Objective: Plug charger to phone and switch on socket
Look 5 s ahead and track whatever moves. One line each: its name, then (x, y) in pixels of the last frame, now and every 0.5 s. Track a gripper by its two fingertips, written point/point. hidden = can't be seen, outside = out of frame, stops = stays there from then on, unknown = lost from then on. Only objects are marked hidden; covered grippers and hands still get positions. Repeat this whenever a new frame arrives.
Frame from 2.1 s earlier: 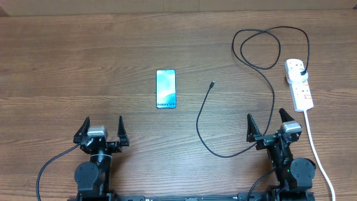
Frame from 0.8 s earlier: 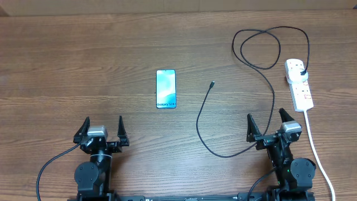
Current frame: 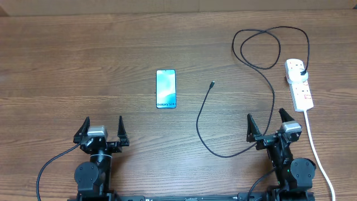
robot's left gripper: (89, 119)/(120, 117) (93, 107)/(127, 115) (76, 102)/(115, 108) (100, 67)/(132, 74) (119, 83)/(149, 82) (130, 82)/(159, 78) (137, 73)/(166, 68) (144, 77)/(170, 70) (149, 82)/(174, 76) (151, 82)/(176, 79) (151, 85)/(176, 83)

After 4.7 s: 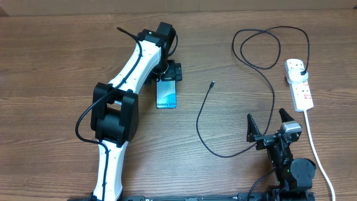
robot's left gripper: (151, 83)/(176, 80) (152, 86)/(176, 84) (154, 87)/(178, 85) (154, 86)/(178, 85) (154, 87)/(178, 86) (154, 88)/(178, 88) (154, 88)/(178, 87) (154, 90)/(178, 89) (155, 91)/(177, 89) stops

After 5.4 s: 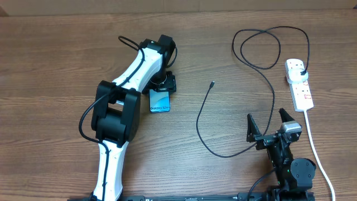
Galaxy smartphone with blue screen: (160, 93) (168, 91) (177, 83) (180, 67) (176, 60) stops
robot's left gripper: (150, 94)/(169, 92) (157, 94)/(176, 91) (173, 88)/(185, 74) (179, 73)/(183, 54) (175, 66)/(176, 46) stops
robot's right gripper: (250, 115)/(279, 109) (250, 115)/(280, 109) (250, 115)/(279, 109) (250, 115)/(279, 109) (250, 115)/(279, 109) (250, 115)/(279, 109) (250, 115)/(279, 109) (250, 114)/(279, 108) (232, 105)/(251, 94) (168, 85)/(198, 78) (168, 70)/(189, 68)

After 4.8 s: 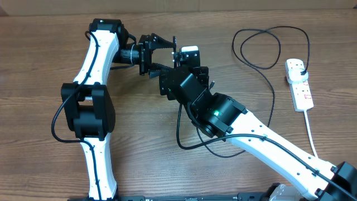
Galaxy smartphone with blue screen: (175, 59) (175, 59) (175, 59) (172, 59) (181, 52) (183, 59) (185, 61) (184, 61) (184, 61) (181, 63) (177, 68)
robot's left gripper: (175, 66)/(175, 46) (175, 66)/(175, 46) (175, 66)/(175, 46) (174, 66)/(175, 46) (175, 68)/(175, 40) (175, 62)/(175, 46) (175, 61)/(176, 49) (175, 60)/(176, 49) (178, 59)/(179, 51) (178, 56)/(178, 56) (175, 63)/(175, 63)
robot's right gripper: (164, 73)/(192, 69) (166, 69)/(184, 67) (171, 68)/(182, 67) (174, 68)/(177, 67) (181, 59)/(181, 59) (182, 67)/(182, 67) (185, 67)/(185, 67) (183, 68)/(183, 68) (183, 67)/(183, 67) (180, 54)/(185, 76) (251, 73)/(274, 96)

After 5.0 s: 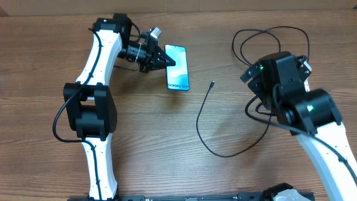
Galaxy smartphone with blue screen: (177, 68) (142, 58) (134, 60) (131, 57) (131, 55) (131, 55) (130, 55) (137, 54) (161, 52) (174, 50) (179, 48)
robot's left gripper: (175, 63)/(175, 63) (140, 55)/(140, 55) (133, 55)/(133, 55) (129, 52)/(129, 52) (129, 50)/(129, 50) (129, 49)/(129, 49) (130, 49)/(130, 49) (127, 49)/(127, 49) (161, 49)/(161, 49) (172, 44)/(172, 44) (174, 42)/(175, 42)
robot's right gripper: (251, 73)/(274, 96) (227, 97)/(251, 113) (213, 90)/(236, 102) (212, 82)/(234, 96) (209, 77)/(233, 87) (223, 55)/(251, 63) (212, 59)/(240, 64) (202, 68)/(229, 69) (223, 70)/(248, 79) (217, 73)/(241, 83) (220, 75)/(243, 88)

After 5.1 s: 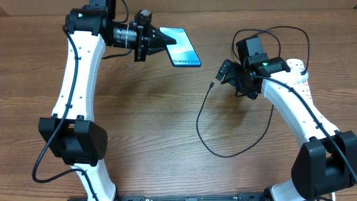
Galaxy smartphone with blue screen: (180, 47) (180, 45) (163, 46) (143, 50) (138, 52) (137, 53) (137, 53) (137, 53) (149, 37) (160, 33) (170, 34)
robot's left gripper: (175, 42)/(175, 42) (175, 39)/(175, 39) (158, 37)/(158, 37) (137, 45)/(137, 45) (133, 48)/(133, 48) (133, 50)/(133, 50) (133, 50)/(133, 50) (133, 50)/(133, 50) (146, 35)/(146, 35) (156, 18)/(156, 18) (168, 31)/(168, 31)
robot's right gripper: (220, 75)/(243, 88) (221, 76)/(244, 89) (224, 79)/(248, 93) (207, 94)/(226, 101) (205, 89)/(218, 94) (205, 87)/(216, 92) (210, 89)/(213, 90) (210, 89)/(211, 89) (209, 82)/(209, 82) (183, 83)/(183, 83) (179, 85)/(179, 85)

